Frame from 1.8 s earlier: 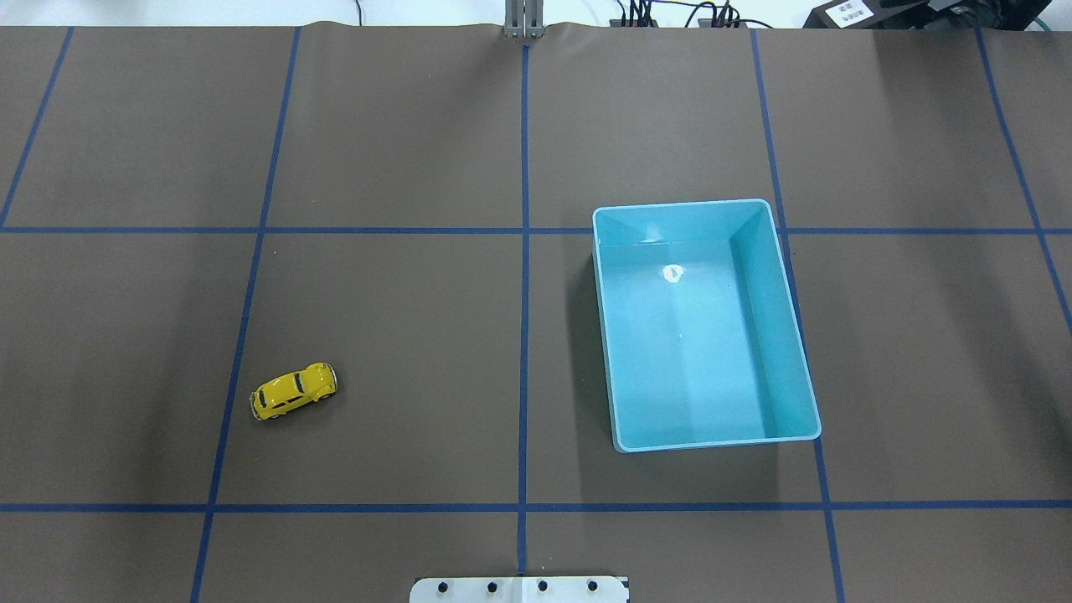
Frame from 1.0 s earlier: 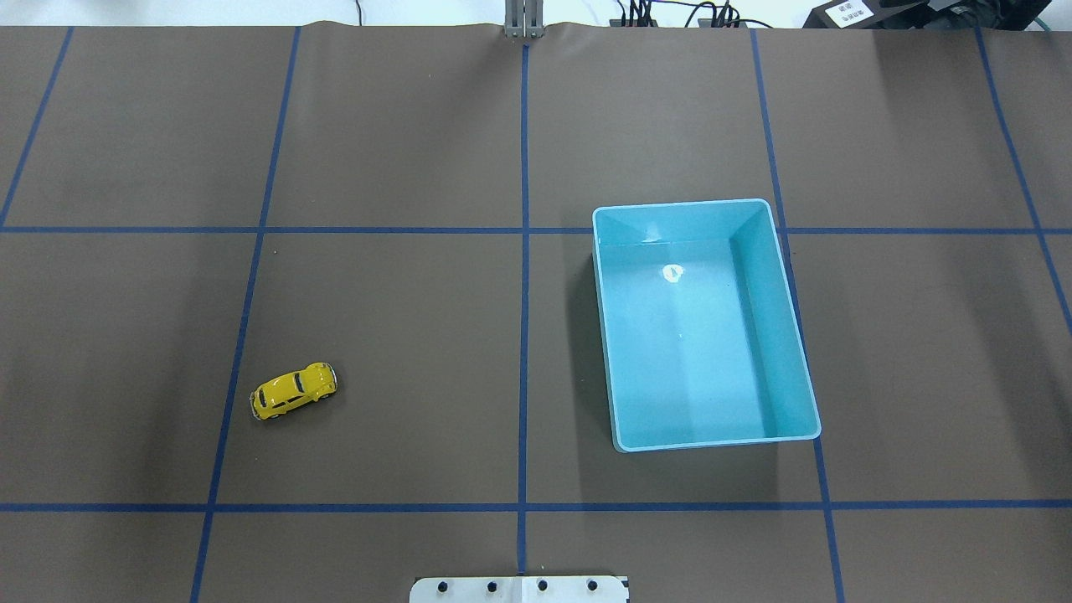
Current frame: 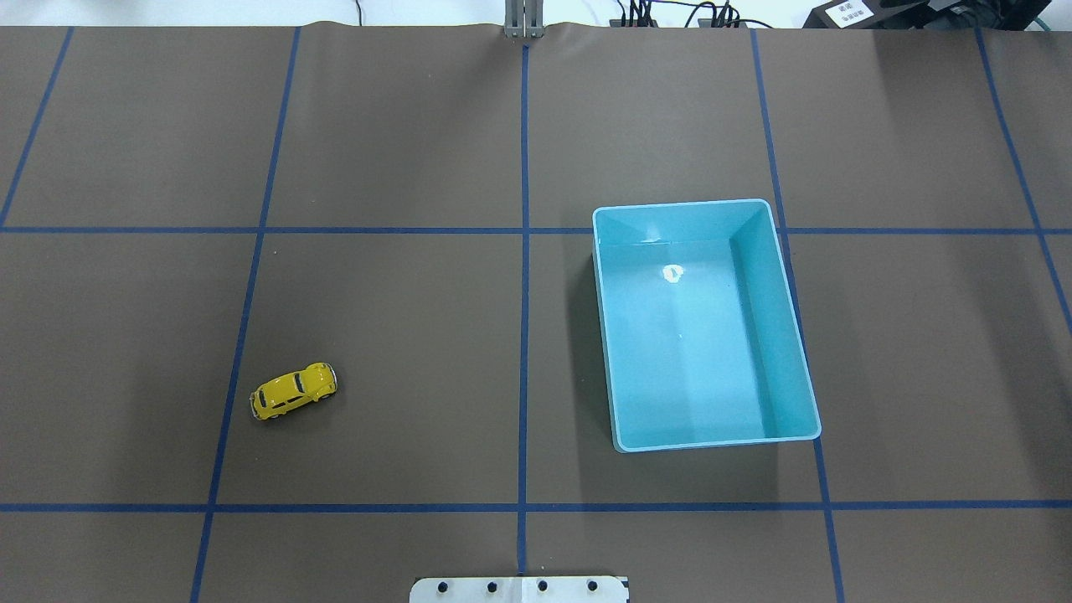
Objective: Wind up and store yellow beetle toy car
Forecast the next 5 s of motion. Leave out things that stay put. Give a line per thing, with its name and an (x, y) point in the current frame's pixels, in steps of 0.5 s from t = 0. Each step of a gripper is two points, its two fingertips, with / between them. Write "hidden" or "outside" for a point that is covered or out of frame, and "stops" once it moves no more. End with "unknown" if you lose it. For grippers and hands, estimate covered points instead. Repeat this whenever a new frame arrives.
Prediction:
robot's left gripper: outside outside (135, 186)/(181, 228) (231, 231)/(262, 287) (278, 277)/(303, 337) (309, 316)/(333, 375) (312, 329)/(335, 389) (304, 351)/(324, 411) stops

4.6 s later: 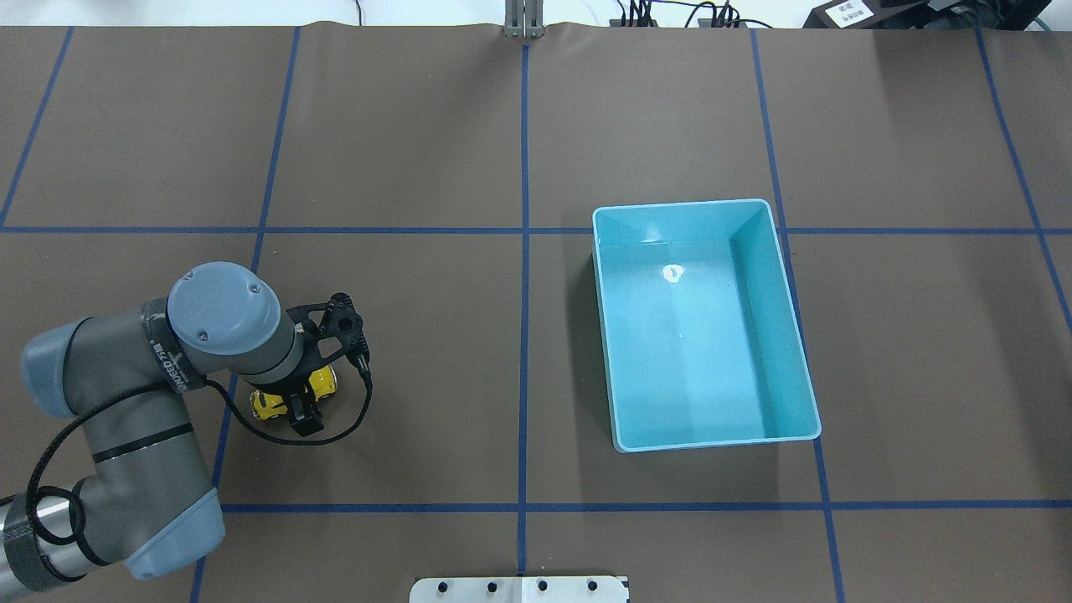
yellow beetle toy car: (293, 392) (293, 392) (293, 392) (293, 392) (293, 392) (293, 391) (290, 384) (287, 372) (294, 365) (307, 363) (317, 361)
robot's left gripper: (295, 355)/(313, 413) (300, 354)/(317, 412) (302, 354)/(319, 411) (306, 352)/(323, 410) (305, 353)/(321, 410) (305, 354)/(321, 406) (309, 359)/(318, 391) (304, 345)/(312, 377) (315, 342)/(320, 375) (330, 340)/(331, 374) (341, 339)/(340, 373)

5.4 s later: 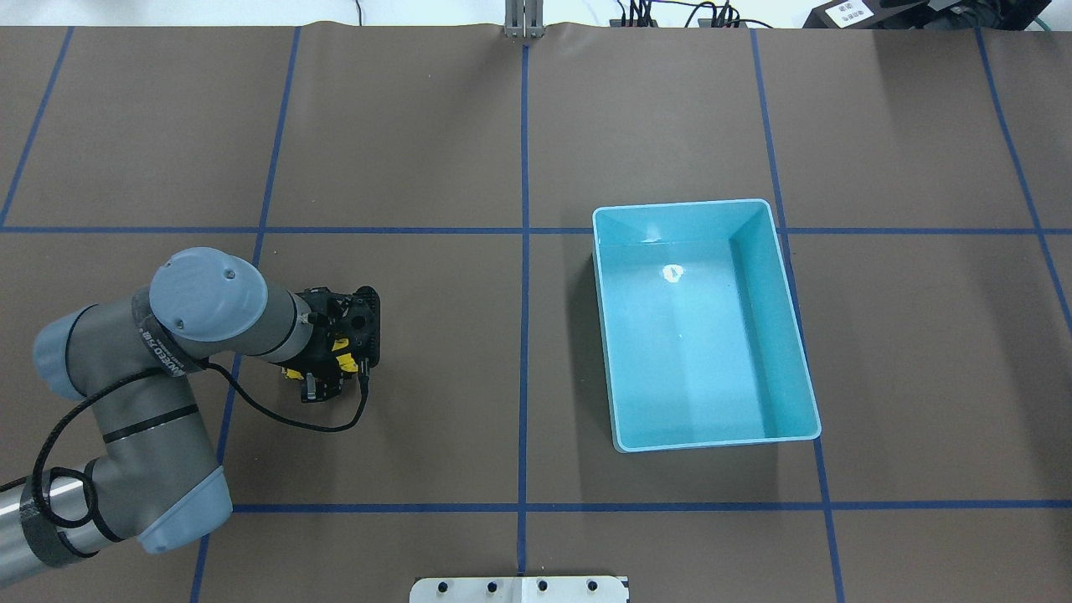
yellow beetle toy car: (322, 360) (318, 363) (303, 367) (282, 372) (259, 377) (237, 381) (233, 379) (343, 365) (455, 349) (550, 333) (554, 333)
robot's left gripper: (345, 339)/(344, 373) (345, 340)/(343, 374) (332, 345)/(331, 378) (310, 351)/(309, 384) (290, 357)/(287, 391) (265, 364)/(262, 398) (232, 366)/(230, 400) (215, 350)/(211, 411) (203, 336)/(201, 398) (178, 326)/(176, 387) (167, 315)/(173, 373)

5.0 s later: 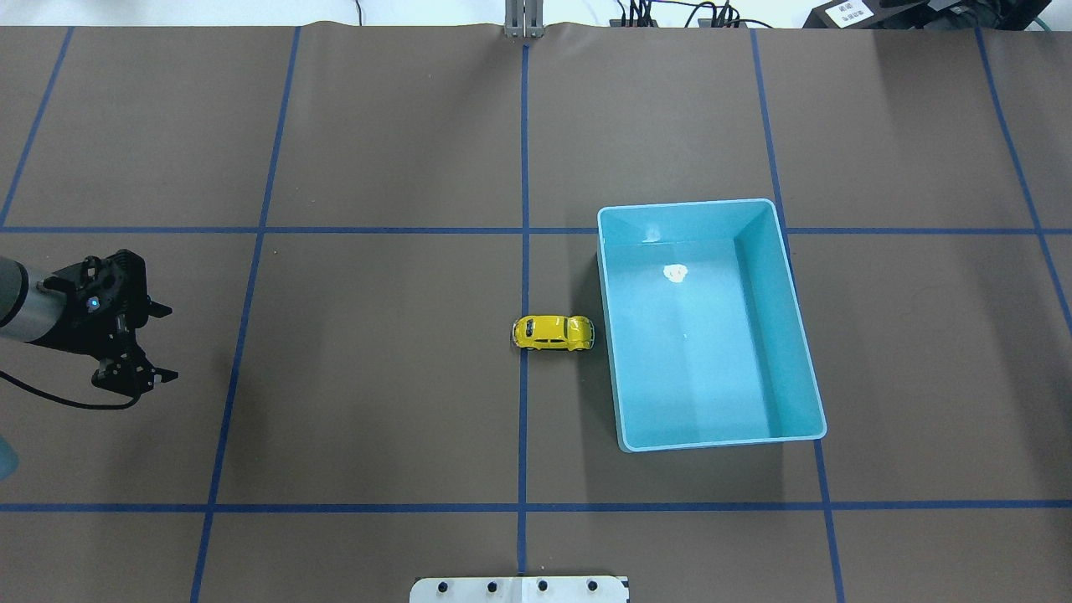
robot's left gripper: (167, 316)/(172, 375) (130, 284)/(157, 331) (30, 217)/(85, 238) outside outside outside outside outside outside outside outside
robot's right gripper: outside outside (978, 203)/(1027, 182) (813, 182)/(861, 150) (687, 216)/(735, 169) (607, 292)/(643, 232) (553, 348)/(576, 283) (530, 351)/(545, 290) (537, 353)/(545, 292) (548, 359)/(554, 299) (552, 358)/(558, 301)

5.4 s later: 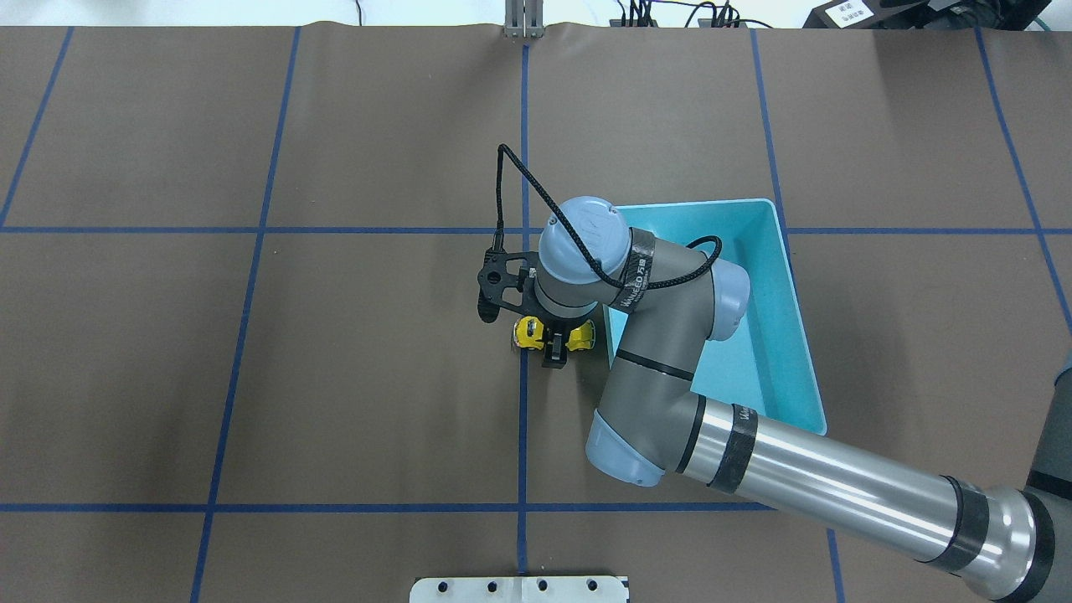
yellow beetle toy car: (554, 333) (554, 335) (554, 339) (623, 324) (701, 322) (712, 342) (700, 359) (690, 370) stops
robot's right gripper: (551, 355)/(556, 303) (552, 348)/(555, 320) (544, 354)/(548, 321) (618, 351)/(619, 316) (702, 337)/(696, 303) (712, 357)/(705, 326) (701, 374)/(694, 344) (702, 385)/(692, 332) (735, 354)/(726, 290) (874, 317)/(877, 255) (1028, 295)/(1059, 245)

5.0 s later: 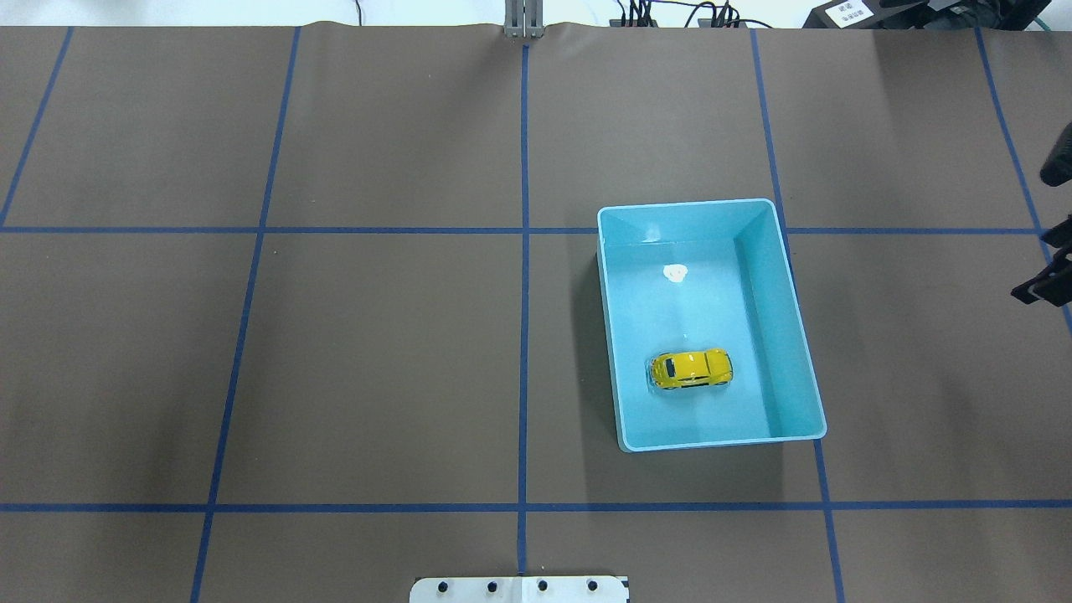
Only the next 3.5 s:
robot's right gripper: (1020, 296)/(1049, 245) outside outside outside outside outside outside outside

